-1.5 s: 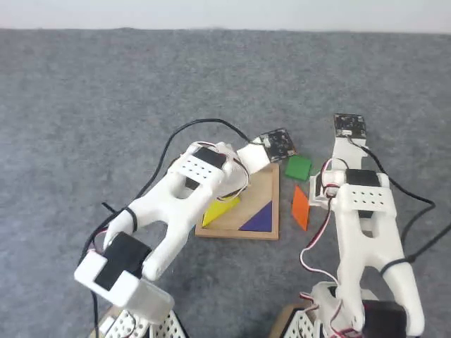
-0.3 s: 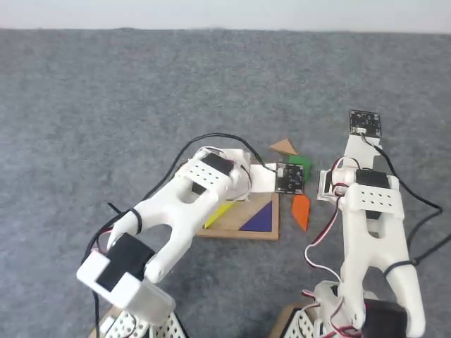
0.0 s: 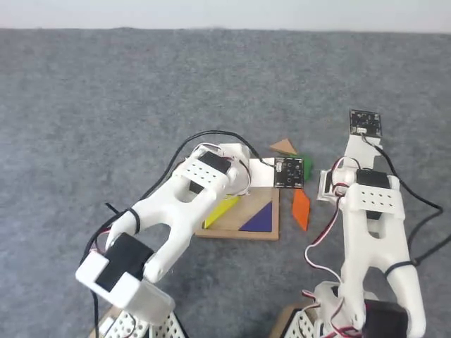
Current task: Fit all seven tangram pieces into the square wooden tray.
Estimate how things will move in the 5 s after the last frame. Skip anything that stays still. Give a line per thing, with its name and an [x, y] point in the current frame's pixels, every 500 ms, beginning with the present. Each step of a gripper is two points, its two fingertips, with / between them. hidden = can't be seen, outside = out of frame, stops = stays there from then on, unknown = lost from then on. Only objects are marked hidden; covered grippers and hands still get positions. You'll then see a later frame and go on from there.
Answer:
orange parallelogram: [300, 207] [300, 207] [300, 207] [300, 207] [300, 207] [300, 207] [300, 207] [300, 207] [298, 206] [293, 205] [274, 205]
left gripper: [233, 175]/[232, 193] [233, 175]/[232, 194] [234, 174]/[232, 195] [226, 175]/[224, 201] [192, 176]/[198, 197] [156, 190]/[168, 207] [145, 197]/[157, 211] stops
right gripper: [346, 196]/[328, 194] [346, 196]/[328, 194] [346, 196]/[328, 194] [345, 196]/[327, 195] [337, 199]/[319, 199] [319, 202]/[299, 202] [310, 201]/[286, 201] [310, 202]/[289, 200] [307, 199]/[290, 199] [301, 197]/[284, 198] [279, 195]/[263, 200]

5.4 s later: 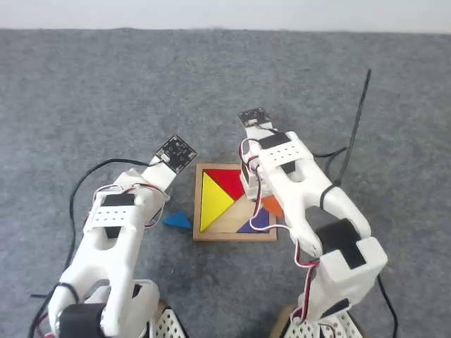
square wooden tray: [235, 203] [235, 203] [235, 203] [235, 203] [237, 204] [238, 212] [238, 217] stops
large red triangle: [236, 181] [236, 181] [236, 181] [236, 181] [238, 182] [237, 189] [236, 194] [236, 194] hidden hidden hidden
large yellow triangle: [214, 202] [214, 202] [214, 202] [214, 202] [216, 202] [217, 212] [217, 218] stops
purple triangle: [258, 223] [258, 223] [258, 223] [258, 223] [260, 224] [262, 230] stops
orange parallelogram: [272, 204] [272, 200] [272, 199] [270, 199] [261, 208] [251, 221] [248, 227] [247, 229] [245, 228] stops
left gripper: [145, 198]/[157, 211] [145, 198]/[157, 211] [145, 198]/[157, 211] [145, 198]/[157, 211] [145, 198]/[157, 211] [145, 198]/[157, 211] [145, 198]/[157, 211] [145, 198]/[157, 211] [144, 198]/[156, 211] [137, 198]/[150, 211] [123, 202]/[139, 211]
right gripper: [274, 193]/[259, 199] [273, 187]/[257, 193] [278, 185]/[261, 190] [274, 187]/[258, 192] [272, 193]/[256, 198] [274, 196]/[258, 202] [269, 204]/[252, 211] [257, 217]/[241, 227] [251, 218]/[234, 229] [249, 219]/[232, 230] [247, 221]/[230, 232]

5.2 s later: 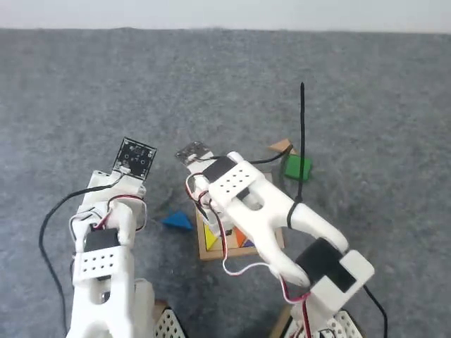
orange parallelogram: [241, 229] [241, 229] [241, 229] [241, 230] [244, 226] [264, 213] [293, 194] [308, 189] hidden hidden hidden
right gripper: [246, 223]/[228, 233] [246, 223]/[229, 233] [246, 223]/[231, 233] [246, 223]/[232, 233] [249, 220]/[235, 230] [268, 208]/[254, 218] [291, 202]/[278, 213] [308, 193]/[297, 206] [322, 209]/[317, 225] [319, 204]/[315, 221] [319, 197]/[313, 215]

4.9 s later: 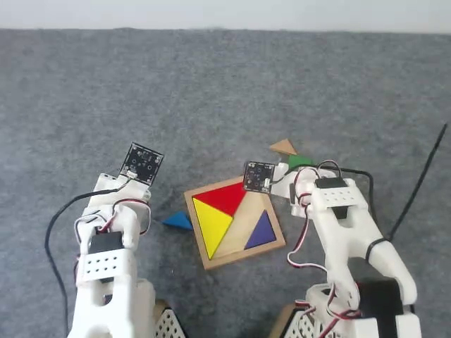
orange parallelogram: hidden hidden [301, 189] [287, 193] [270, 198] [254, 204] [246, 207] [248, 209] [247, 214] [252, 213] [255, 209]
right gripper: [320, 199]/[315, 218] [315, 190]/[305, 204] [310, 181]/[296, 190] [295, 184]/[280, 191] [277, 189]/[262, 196] [261, 196]/[246, 203] [251, 200]/[236, 209] [251, 196]/[234, 207] [252, 206]/[235, 217] [257, 207]/[241, 218] [260, 204]/[245, 215]

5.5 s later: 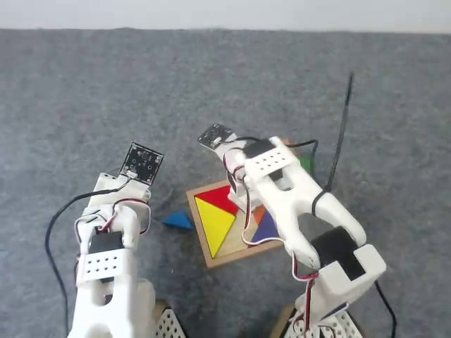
small blue triangle: [178, 220] [178, 220] [178, 220] [178, 220] [185, 233] stops
left gripper: [121, 208]/[138, 215] [132, 206]/[147, 216] [142, 205]/[155, 216] [154, 207]/[165, 220] [166, 215]/[166, 234] [168, 217]/[163, 247] [178, 220]/[173, 249] [183, 219]/[177, 245] [190, 220]/[187, 244] [185, 221]/[180, 246] [185, 222]/[180, 242]
right gripper: [264, 201]/[249, 212] [279, 198]/[264, 208] [295, 195]/[278, 204] [308, 193]/[290, 201] stops

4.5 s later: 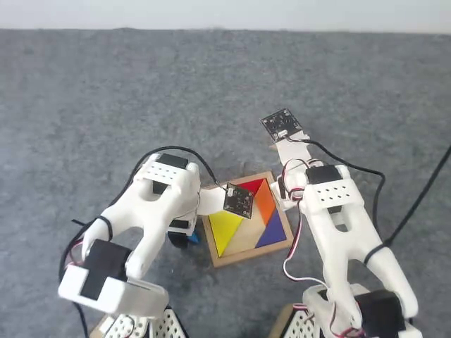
left gripper: [185, 221]/[180, 246] [185, 222]/[180, 242] [184, 223]/[184, 241] [183, 224]/[188, 241] [179, 222]/[188, 238] [162, 211]/[175, 223] [174, 221]/[189, 242] [180, 225]/[197, 246] [180, 226]/[196, 245] [180, 227]/[194, 243] [180, 227]/[193, 242]

